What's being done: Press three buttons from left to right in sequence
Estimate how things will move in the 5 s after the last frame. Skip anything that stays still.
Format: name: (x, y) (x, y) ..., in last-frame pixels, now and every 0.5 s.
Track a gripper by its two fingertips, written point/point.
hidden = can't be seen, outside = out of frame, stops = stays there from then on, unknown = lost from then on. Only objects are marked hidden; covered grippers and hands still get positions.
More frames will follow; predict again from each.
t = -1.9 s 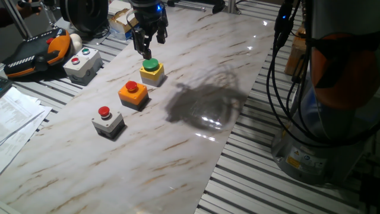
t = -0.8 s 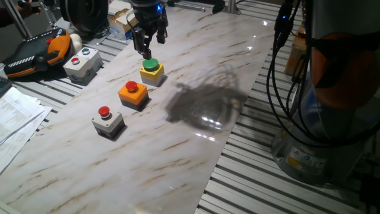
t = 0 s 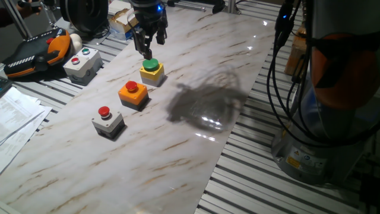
black robot gripper: (148, 58)/(161, 43) (152, 56)/(157, 51) (153, 55)/(156, 53) (153, 55)/(156, 53) stops

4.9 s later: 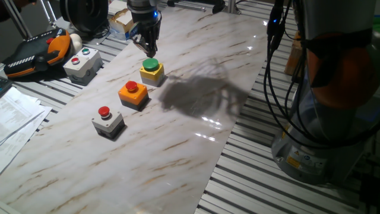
black robot gripper: (150, 56)/(153, 55) (150, 58)/(153, 56) (148, 60)/(151, 58) (148, 61)/(151, 59) (148, 62)/(151, 60) (149, 63)/(152, 61) (150, 64)/(153, 62) (150, 65)/(153, 63) (148, 63)/(150, 61) (141, 63)/(144, 61) (133, 69)/(136, 67)

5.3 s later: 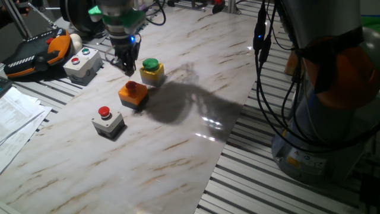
black robot gripper: (128, 75)/(131, 74) (129, 83)/(132, 81) (130, 85)/(133, 84) (130, 88)/(133, 86) (130, 87)/(133, 85) (129, 82)/(132, 80) (128, 75)/(131, 73) (127, 75)/(130, 73) (122, 77)/(125, 75) (111, 87)/(114, 85) (105, 100)/(108, 98)

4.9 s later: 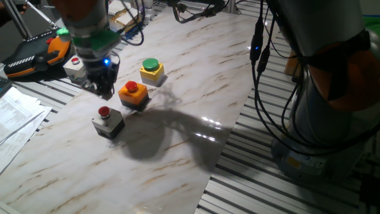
black robot gripper: (106, 99)/(109, 97) (103, 105)/(106, 103) (103, 109)/(106, 107) (103, 112)/(106, 110) (103, 113)/(106, 111) (103, 113)/(106, 112) (103, 110)/(106, 108) (103, 104)/(105, 103) (104, 96)/(107, 95) (110, 85)/(113, 83) (115, 78)/(118, 77)

